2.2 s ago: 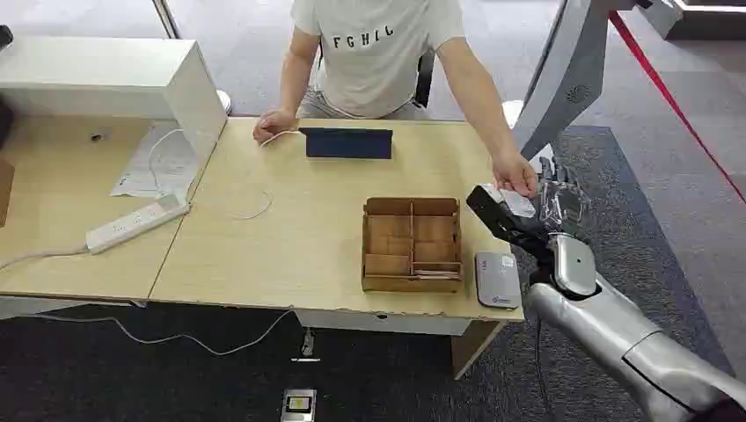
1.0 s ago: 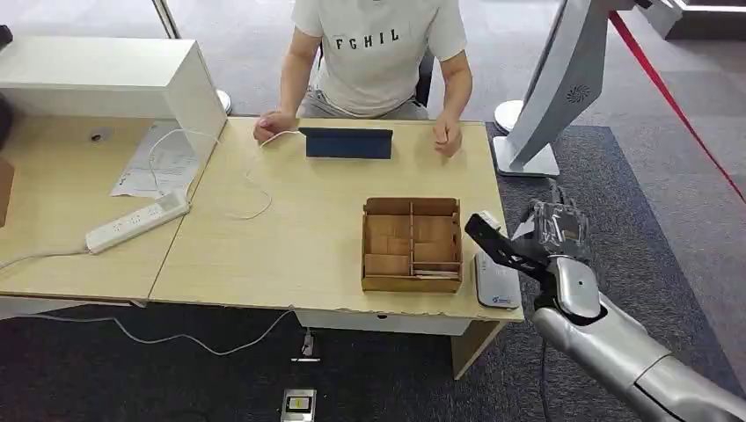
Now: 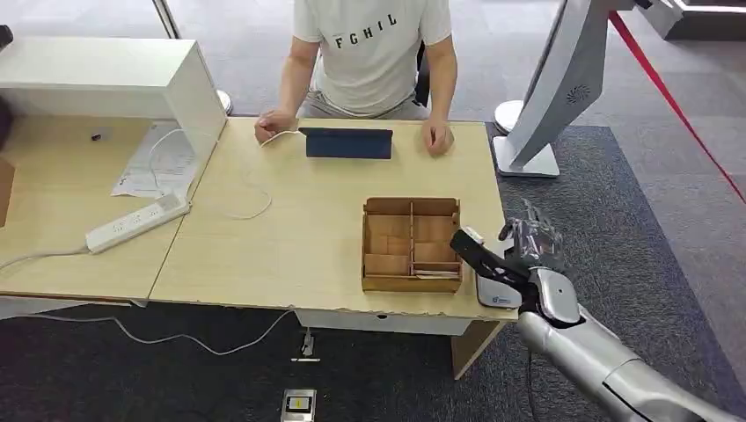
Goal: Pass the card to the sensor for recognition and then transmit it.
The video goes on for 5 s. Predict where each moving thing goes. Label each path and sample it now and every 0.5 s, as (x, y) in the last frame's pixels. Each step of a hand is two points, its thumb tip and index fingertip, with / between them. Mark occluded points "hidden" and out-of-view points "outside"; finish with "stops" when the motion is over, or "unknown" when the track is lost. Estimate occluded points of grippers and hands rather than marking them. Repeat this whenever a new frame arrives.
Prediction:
white card: (501, 248) (498, 259) (498, 263) (494, 263) (502, 237) (509, 151) (490, 159) (471, 166) (445, 121) (440, 126) (435, 140)
robot hand: (507, 253)/(501, 237) (506, 263)/(502, 249) (509, 270)/(506, 259) (504, 270)/(500, 258) (510, 243)/(507, 229) (515, 165)/(510, 143) (494, 174)/(488, 153) (473, 182)/(467, 162) (446, 191)/(463, 135) (475, 188)/(497, 121) (495, 233)/(515, 164)
human hand on the right: (425, 142)/(432, 153) (425, 142)/(432, 153) (425, 142)/(432, 153) (425, 142)/(432, 153) (425, 142)/(432, 153) (428, 143)/(435, 153) (440, 147)/(451, 156) (452, 151)/(466, 158) (442, 116)/(450, 126) (439, 123)/(446, 130) (435, 132)/(444, 140)

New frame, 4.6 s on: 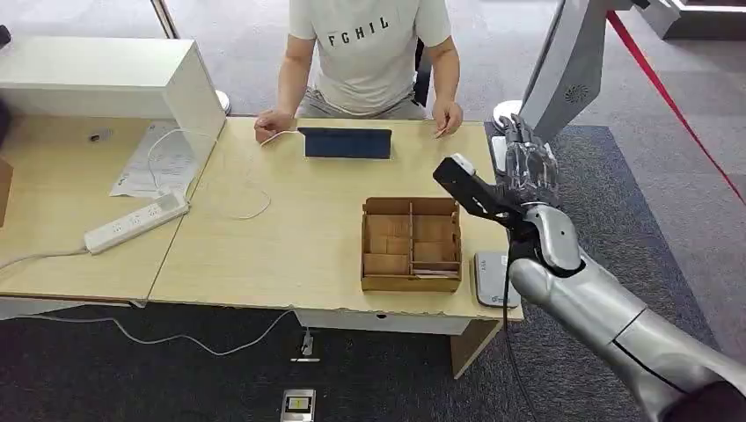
white card: (441, 131) (434, 142) (434, 133) (428, 145) stops
robot hand: (484, 187)/(506, 119) (498, 245)/(518, 175) (480, 266)/(493, 194) (442, 289)/(455, 207) (429, 290)/(442, 217) (421, 302)/(421, 231) (424, 302)/(427, 234) (428, 301)/(432, 237) (432, 301)/(437, 238) (436, 300)/(441, 238) (440, 296)/(443, 256)
human hand on the right: (438, 127)/(446, 133) (435, 133)/(443, 142) (430, 122)/(444, 131) (427, 135)/(441, 140) (417, 142)/(425, 157) stops

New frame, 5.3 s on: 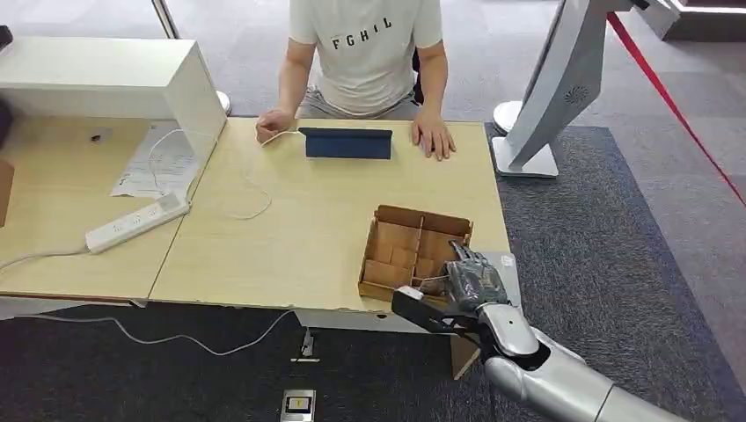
robot hand: (443, 294)/(444, 270) (442, 294)/(442, 270) (446, 280)/(443, 258) (438, 289)/(445, 242) (430, 300)/(444, 233) (425, 316)/(435, 247) (424, 321)/(433, 252) (421, 318)/(429, 250) (427, 311)/(435, 245) (439, 296)/(441, 266) (441, 293)/(439, 272)

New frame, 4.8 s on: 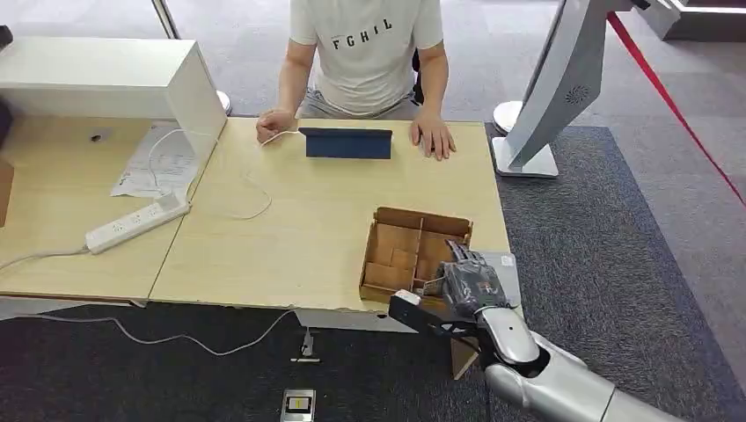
brown card: (439, 287) (436, 287) (432, 286) (431, 279) (441, 268) (450, 233) (455, 206) (456, 186) (447, 163) (435, 139) (425, 138)
robot hand: (442, 293)/(441, 272) (439, 293)/(437, 272) (436, 292)/(433, 272) (437, 282)/(432, 261) (447, 271)/(445, 250) (458, 232)/(454, 212) (465, 205)/(460, 184) (465, 188)/(461, 167) (449, 187)/(458, 150) (487, 199)/(515, 154) (585, 226)/(622, 183)
human hand on the right: (415, 142)/(427, 156) (415, 142)/(427, 156) (415, 142)/(427, 156) (415, 142)/(427, 156) (415, 142)/(427, 156) (415, 142)/(427, 156) (431, 150)/(440, 166) (445, 158)/(454, 171) (446, 151)/(456, 160) (434, 130)/(442, 138) (419, 125)/(424, 133)

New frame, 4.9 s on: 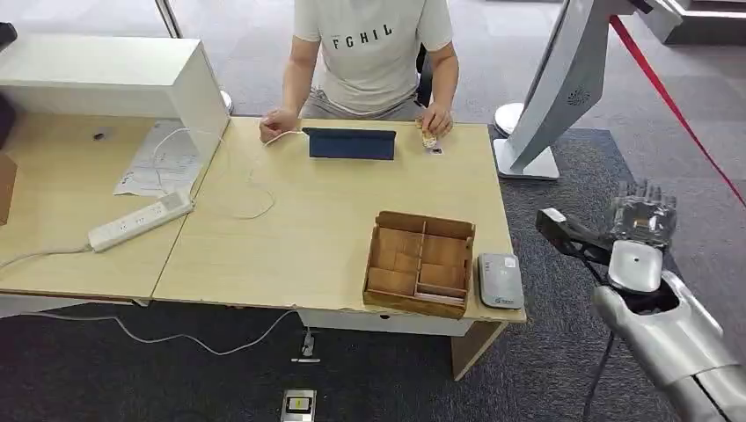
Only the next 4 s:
brown card: (428, 136) (419, 141) (414, 145) (414, 139) (416, 132) (419, 131) (420, 137) (411, 181) (417, 213)
wooden organizer box: (415, 263) (415, 263) (415, 263) (415, 263) (415, 263) (415, 263) (415, 263) (412, 248) (410, 226)
human hand on the right: (421, 122)/(425, 131) (414, 130)/(420, 140) (410, 135)/(416, 146) (413, 133)/(418, 146) (417, 127)/(422, 143) (420, 123)/(424, 135) (421, 127)/(425, 141) (416, 171)/(423, 187) (422, 201)/(436, 211)

